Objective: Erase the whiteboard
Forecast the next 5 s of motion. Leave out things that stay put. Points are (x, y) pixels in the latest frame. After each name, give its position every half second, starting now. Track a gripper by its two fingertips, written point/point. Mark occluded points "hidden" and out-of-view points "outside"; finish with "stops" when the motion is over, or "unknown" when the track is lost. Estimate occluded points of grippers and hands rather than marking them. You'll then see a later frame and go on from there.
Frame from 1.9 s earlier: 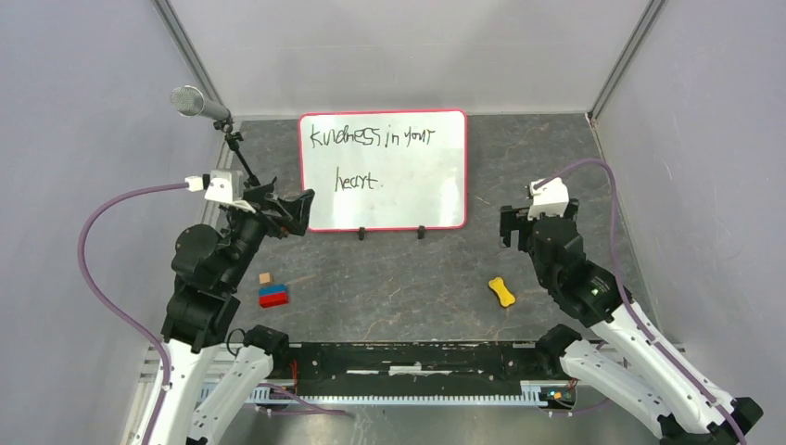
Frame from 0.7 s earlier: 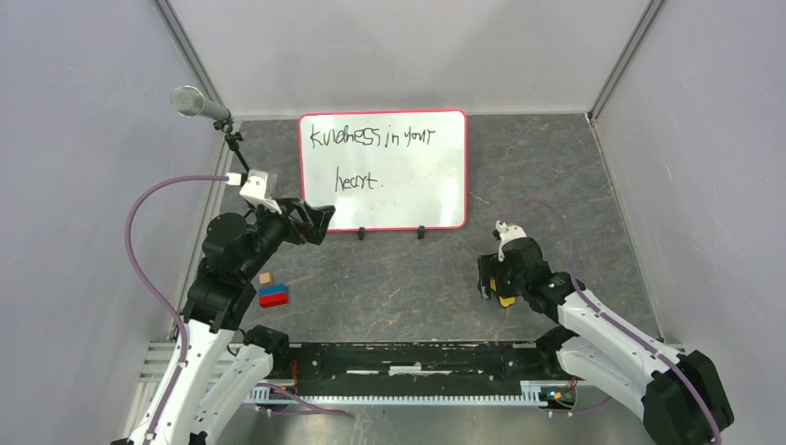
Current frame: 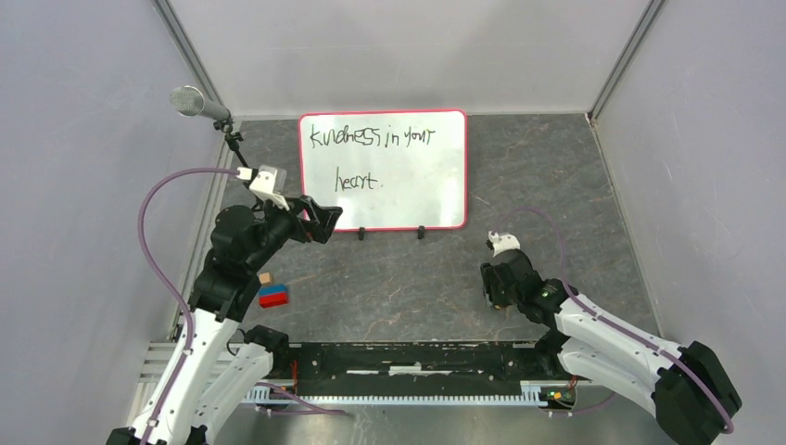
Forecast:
yellow bone-shaped eraser: (496, 294) (480, 279) (440, 217) (416, 187) (418, 184) (420, 184) (407, 183) (393, 184) (396, 183) (386, 187) (372, 194)
robot's left gripper: (309, 200)/(341, 207) (328, 211)/(356, 215) (338, 233)/(365, 232) (350, 237)/(373, 236) (361, 232)/(366, 233) (379, 242)/(385, 243) (329, 211)/(361, 207) (309, 201)/(339, 192) (307, 206)/(332, 195) stops
robot's right gripper: (483, 293)/(497, 290) (475, 282)/(483, 279) (409, 183)/(417, 180) (411, 190)/(418, 185) (413, 185)/(421, 181) (415, 186)/(422, 181) (406, 187)/(413, 182) (390, 182)/(407, 170) (396, 180)/(405, 173) (388, 181)/(394, 176) (369, 190)/(374, 186)

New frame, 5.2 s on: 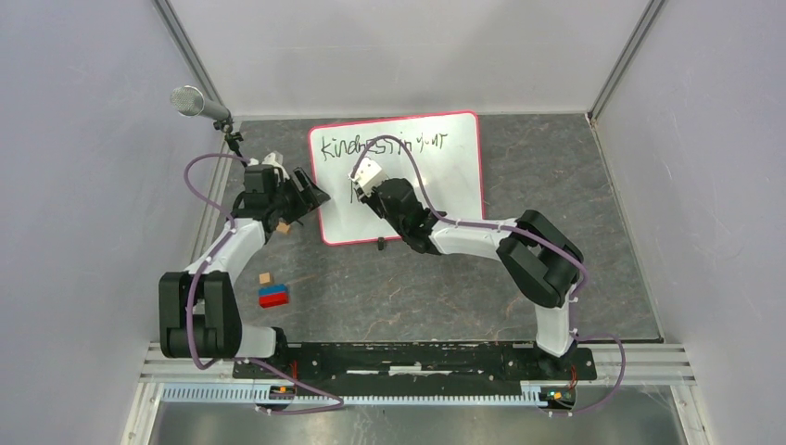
yellow bone-shaped eraser: (367, 197) (397, 193) (382, 193) (351, 208) (388, 192) (350, 202) (346, 195) (371, 176) (377, 183) (361, 181) (346, 185)
robot's left gripper: (309, 209)/(328, 197) (318, 214)/(332, 204) (321, 212)/(332, 204) (321, 212)/(332, 204) (321, 211)/(331, 204) (321, 211)/(331, 205) (320, 210)/(329, 204) (321, 211)/(329, 205) (318, 217)/(334, 208) (308, 195)/(327, 181) (314, 189)/(327, 180)
robot's right gripper: (372, 190)/(377, 185) (400, 187)/(406, 183) (378, 186)/(383, 182) (354, 200)/(358, 196) (396, 184)/(402, 180) (354, 193)/(359, 189) (348, 186)/(352, 181) (380, 164)/(385, 161) (381, 190)/(386, 186) (355, 167)/(360, 163) (346, 176)/(351, 172)

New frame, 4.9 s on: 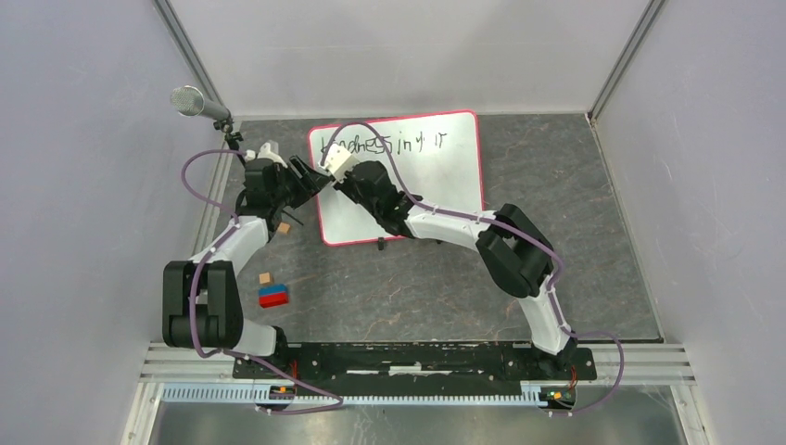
yellow bone-shaped eraser: (344, 183) (355, 189) (354, 187) (337, 205) (404, 145) (416, 140) (421, 139) (374, 162) (414, 148) (407, 148) (400, 147)
robot's right gripper: (345, 176)/(349, 171) (361, 180)/(366, 176) (362, 179)/(367, 176) (346, 192)/(350, 188) (407, 130)/(413, 127) (418, 135)/(434, 127) (420, 134)/(427, 130) (377, 155)/(383, 150) (415, 143)/(421, 139) (429, 138)/(436, 135) (395, 146)/(411, 137)

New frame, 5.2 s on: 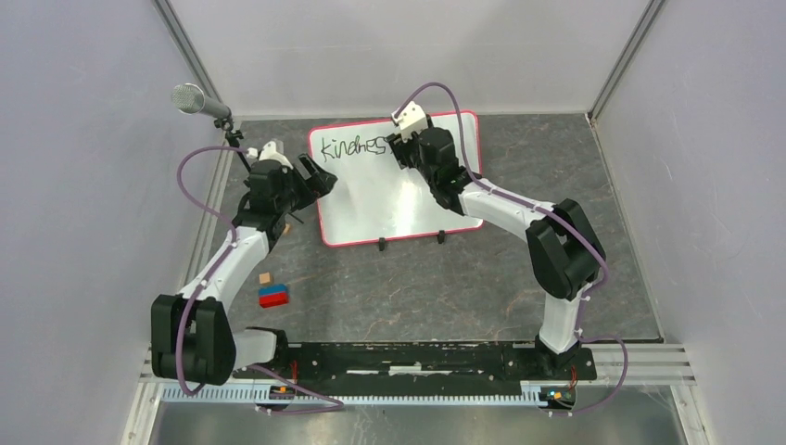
yellow bone-shaped eraser: (400, 146) (400, 146) (399, 145) (397, 147) (406, 145) (394, 148) (383, 150) (407, 137) (371, 141) (397, 134) (370, 143)
robot's left gripper: (310, 191)/(334, 178) (311, 184)/(331, 170) (326, 182)/(335, 178) (328, 182)/(336, 181) (333, 184)/(341, 185) stops
robot's right gripper: (397, 143)/(415, 132) (396, 143)/(411, 133) (395, 141)/(408, 133) (393, 145)/(412, 133) (403, 144)/(423, 132) (402, 141)/(409, 136) (366, 154)/(372, 149) (421, 132)/(428, 129) (354, 142)/(361, 137) (411, 127)/(418, 124) (360, 144)/(379, 131)

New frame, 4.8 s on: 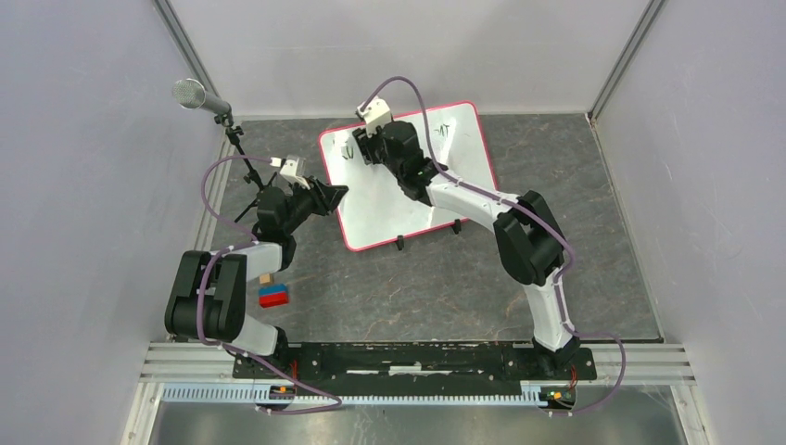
yellow bone-shaped eraser: (366, 143) (379, 143) (375, 140) (348, 154) (348, 152) (353, 149) (348, 147) (347, 148) (358, 148) stops
robot's left gripper: (339, 185)/(346, 186) (340, 187)/(348, 188) (341, 188)/(348, 190) (341, 190)/(348, 192) (339, 189)/(347, 191) (339, 191)/(347, 193) (337, 189)/(343, 191) (340, 190)/(344, 191) (339, 190)/(341, 191) (320, 176)/(339, 175) (333, 166)/(346, 167)
robot's right gripper: (361, 140)/(376, 131) (371, 141)/(391, 128) (373, 141)/(377, 137) (338, 162)/(342, 157) (373, 143)/(378, 140) (335, 150)/(341, 146) (368, 137)/(373, 135) (336, 144)/(341, 141) (366, 141)/(372, 139) (355, 143)/(377, 130) (353, 136)/(371, 124)

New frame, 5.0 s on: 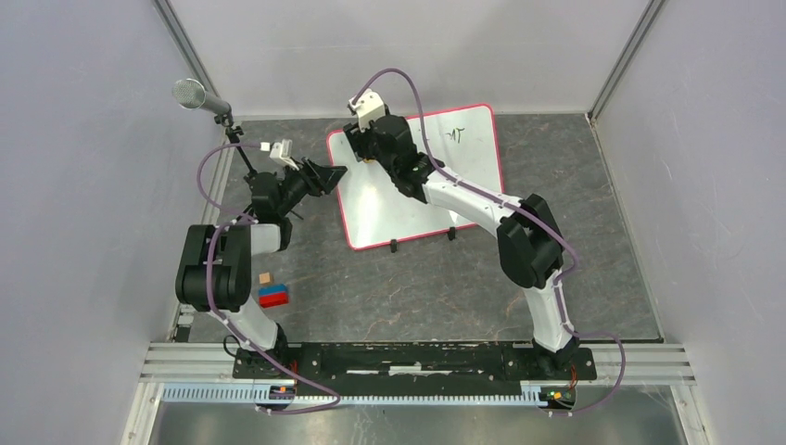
yellow bone-shaped eraser: (362, 146) (358, 142) (337, 144) (387, 131) (423, 131) (421, 154) (380, 166) (375, 156) (442, 130) (452, 129) (473, 128)
robot's left gripper: (333, 166)/(346, 167) (341, 167)/(344, 167) (340, 169)/(343, 170) (338, 169)/(341, 170) (335, 169)/(337, 170) (338, 174)/(354, 176) (354, 176)/(355, 176) stops
robot's right gripper: (353, 136)/(371, 125) (358, 136)/(367, 130) (334, 139)/(342, 133) (380, 128)/(389, 123) (420, 127)/(430, 124) (414, 154)/(423, 150) (360, 159)/(368, 152) (358, 156)/(366, 150) (451, 119)/(460, 116) (425, 124)/(434, 120) (469, 118)/(477, 116)

